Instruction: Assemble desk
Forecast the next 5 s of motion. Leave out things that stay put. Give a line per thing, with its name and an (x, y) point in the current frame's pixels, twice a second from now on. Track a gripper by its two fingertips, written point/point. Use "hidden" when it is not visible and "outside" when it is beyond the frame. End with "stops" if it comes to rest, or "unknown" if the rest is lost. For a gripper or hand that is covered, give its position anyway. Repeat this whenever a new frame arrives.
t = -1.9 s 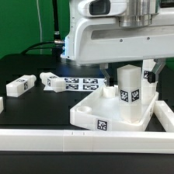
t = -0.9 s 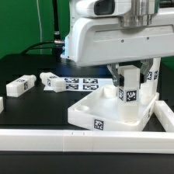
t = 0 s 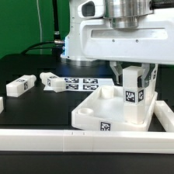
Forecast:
white desk leg: (134, 95) (139, 96) (139, 96) (139, 96) (139, 96) (142, 96) (140, 96) (139, 96) (136, 95) (134, 95) (134, 95)
gripper: (126, 85)/(141, 86) (130, 84)/(143, 87) (121, 84)/(155, 88) (120, 87)/(157, 85) (127, 86)/(159, 83) (136, 86)/(150, 84) (133, 86)/(149, 84) (134, 85)/(150, 86) (128, 83)/(142, 86) (128, 74)/(160, 78) (117, 62)/(150, 64)

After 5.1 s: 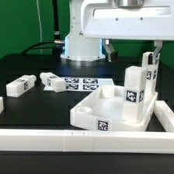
white desk top: (116, 108) (116, 108) (116, 108) (116, 108) (116, 108) (116, 108) (115, 108) (115, 107) (115, 106) (113, 105) (108, 103)
white desk leg: (134, 95) (134, 95) (134, 95) (134, 95) (134, 95) (135, 95) (137, 94) (140, 93) (142, 92) (146, 87) (145, 82)
white desk leg: (149, 75) (149, 75) (149, 75) (149, 75) (149, 75) (149, 75) (147, 73) (144, 72) (142, 71) hidden hidden
gripper: (117, 62)/(150, 64) (107, 64)/(137, 66) (88, 79)/(116, 81) (80, 86)/(108, 89) (72, 100)/(99, 103) (72, 104)/(99, 107) (84, 105)/(87, 106) (84, 105)/(87, 106) (84, 105)/(87, 105) (82, 108)/(85, 107) (81, 108)/(84, 107)

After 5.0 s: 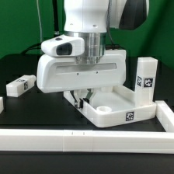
white desk top: (108, 103) (103, 104) (91, 103) (92, 107) (92, 107) (107, 114) (114, 115) (113, 117) (113, 118) (111, 118) (108, 117)
white desk leg: (145, 82) (144, 79) (131, 75) hidden hidden hidden hidden (148, 82) (148, 82) (145, 81) (142, 80)
white desk leg: hidden hidden hidden (58, 72) (58, 72) (69, 77) (76, 78) (75, 79) (75, 80) (73, 80) (70, 80)
gripper: (81, 108)/(84, 107) (87, 112)/(89, 111) (89, 114)/(90, 113) (103, 118)/(103, 117) (105, 119)/(105, 118) (120, 126)/(120, 125) (128, 129)/(128, 128) (124, 122)/(122, 113) (107, 98)/(107, 88) (74, 101)/(81, 90) (69, 100)/(87, 92)

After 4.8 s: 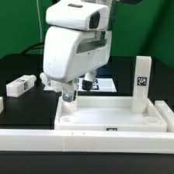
gripper: (71, 100)/(85, 91) (58, 95)/(87, 89) (51, 92)/(83, 87) (22, 85)/(56, 80) (17, 85)/(50, 80) (8, 77)/(39, 72) (10, 79)/(40, 74) (26, 74)/(53, 69) (34, 75)/(59, 71) (41, 80)/(64, 76) (52, 82)/(74, 77)

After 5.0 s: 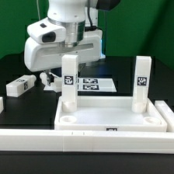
white desk top: (108, 117) (108, 117) (108, 117) (110, 118) (111, 118) (111, 118) (112, 118) stops
gripper: (52, 82)/(74, 77) (54, 83)/(75, 79) (56, 84)/(75, 80) (58, 84)/(77, 79) (58, 83)/(76, 77) (49, 82)/(67, 75) (45, 80)/(63, 74) (45, 75)/(62, 68) (44, 76)/(61, 69) (44, 80)/(61, 73) (46, 81)/(63, 74)

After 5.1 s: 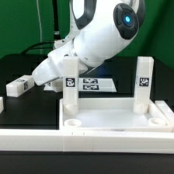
white desk leg: (144, 82) (150, 83) stops
white desk leg: (71, 82) (75, 82) stops
white desk leg: (53, 82) (53, 82) (53, 82) (51, 79) (48, 77) (47, 62) (47, 56) (48, 53) (50, 50) (72, 45) (87, 48)
white desk leg: (21, 86) (21, 86) (21, 86) (18, 87) (15, 89) stops
gripper: (46, 81)/(64, 74) (45, 81)/(63, 74) (45, 84)/(63, 77) (49, 86)/(59, 81) (51, 84)/(58, 81) (51, 65)/(59, 62) (50, 64)/(58, 61) (48, 48)/(57, 45) (47, 47)/(56, 45) (65, 40)/(75, 37) (71, 40)/(81, 38)

